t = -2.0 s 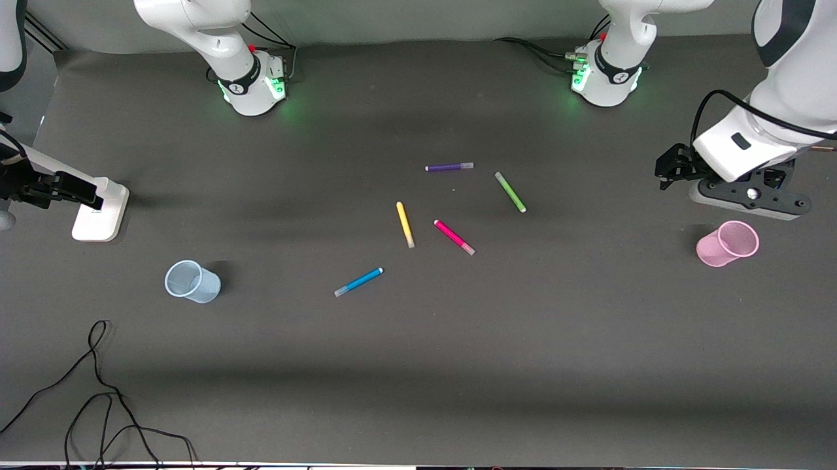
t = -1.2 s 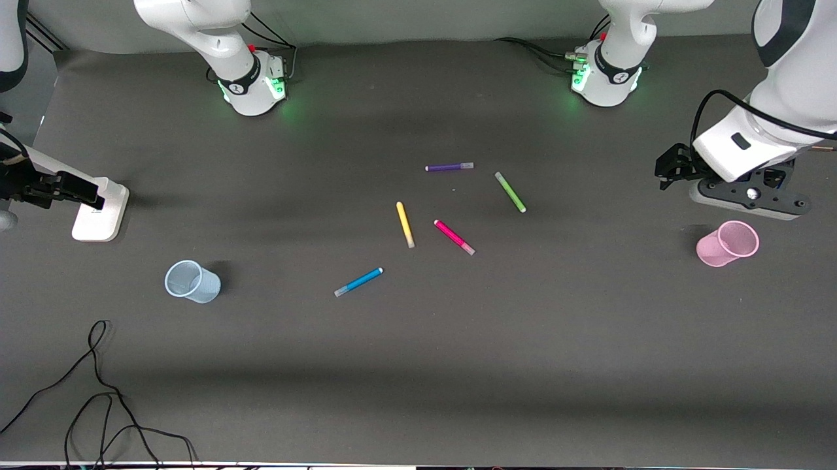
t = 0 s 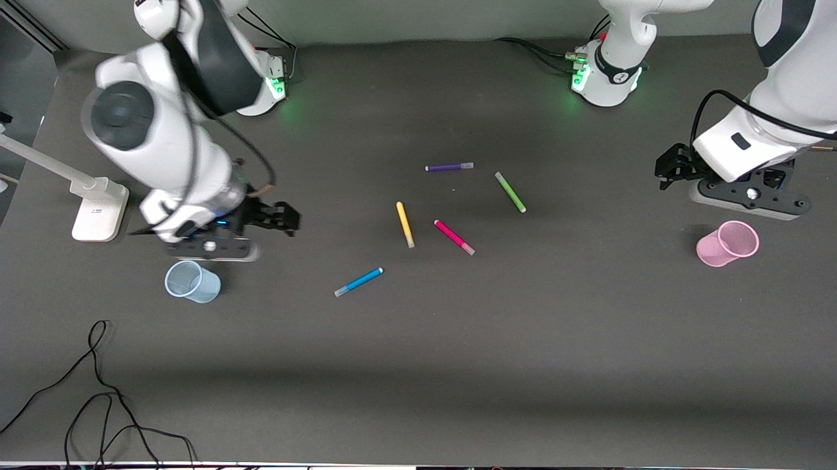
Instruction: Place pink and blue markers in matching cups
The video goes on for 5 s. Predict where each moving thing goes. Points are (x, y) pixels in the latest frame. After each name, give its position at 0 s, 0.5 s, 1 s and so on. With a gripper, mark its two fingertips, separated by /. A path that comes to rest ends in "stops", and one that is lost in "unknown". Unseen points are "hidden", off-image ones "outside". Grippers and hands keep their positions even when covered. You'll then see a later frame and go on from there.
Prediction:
robot's left gripper: (665, 185)/(721, 196) (665, 185)/(721, 196) (664, 184)/(720, 195) (661, 185)/(716, 196) (608, 207)/(659, 212) (520, 236)/(563, 233) (461, 243)/(496, 229) (454, 250)/(478, 225) (451, 256)/(471, 232) (450, 249)/(467, 226) (451, 236)/(456, 230)
robot's right gripper: (242, 231)/(289, 232) (299, 232)/(344, 238) (327, 224)/(357, 253) (360, 202)/(381, 237) (343, 220)/(362, 255) (349, 237)/(366, 269) (360, 259)/(374, 289) (362, 256)/(377, 284) (367, 257)/(380, 285) (370, 258)/(382, 284) (373, 267)/(380, 281)

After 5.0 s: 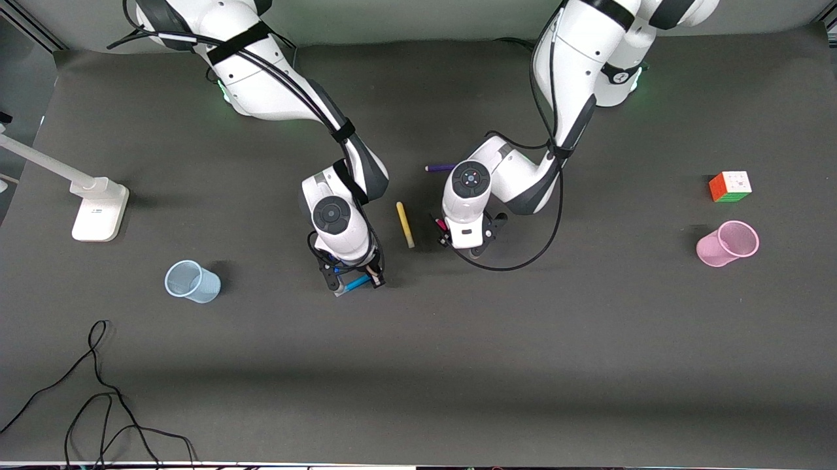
blue marker: (358, 282) (355, 281) (351, 281) (322, 269) (261, 254) (190, 248) (142, 239) (130, 235) (159, 247) (173, 255) (181, 261)
pink marker: (454, 238) (489, 226) (524, 215) (589, 199) (665, 210) (714, 228) (748, 231) (759, 236) (741, 240) (727, 241) (719, 245)
robot's left gripper: (451, 236)/(455, 230) (467, 235)/(472, 231) (522, 221)/(528, 217) (580, 203)/(589, 201) (659, 193)/(669, 194) (719, 219)/(729, 224) (755, 225)/(762, 232) (761, 227)/(765, 234) (744, 234)/(747, 241) (728, 232)/(731, 239) (722, 230)/(728, 245)
robot's right gripper: (373, 267)/(380, 281) (374, 272)/(376, 278) (370, 270)/(373, 275) (350, 252)/(353, 257) (288, 228)/(293, 233) (197, 219)/(203, 222) (139, 209)/(146, 211) (129, 205)/(135, 206) (154, 224)/(161, 225) (169, 234)/(174, 234) (171, 236)/(176, 237)

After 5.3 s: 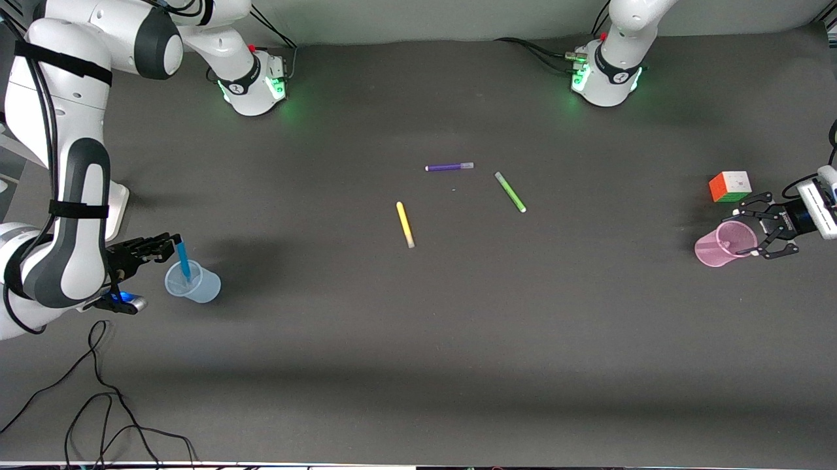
robot's left gripper: (723, 223)/(736, 252) (742, 221)/(760, 257) (777, 201)/(803, 242) (736, 175)/(776, 212) (672, 173)/(725, 194) (638, 173)/(691, 184) (645, 178)/(698, 189) (645, 176)/(699, 187) (652, 177)/(707, 187) stops
robot's right gripper: (170, 236)/(179, 237) (151, 241)/(181, 244) (119, 238)/(156, 241) (108, 235)/(146, 241) (102, 229)/(142, 234) (75, 219)/(119, 224) (56, 208)/(99, 214) (58, 208)/(103, 213) (55, 206)/(101, 207) stops

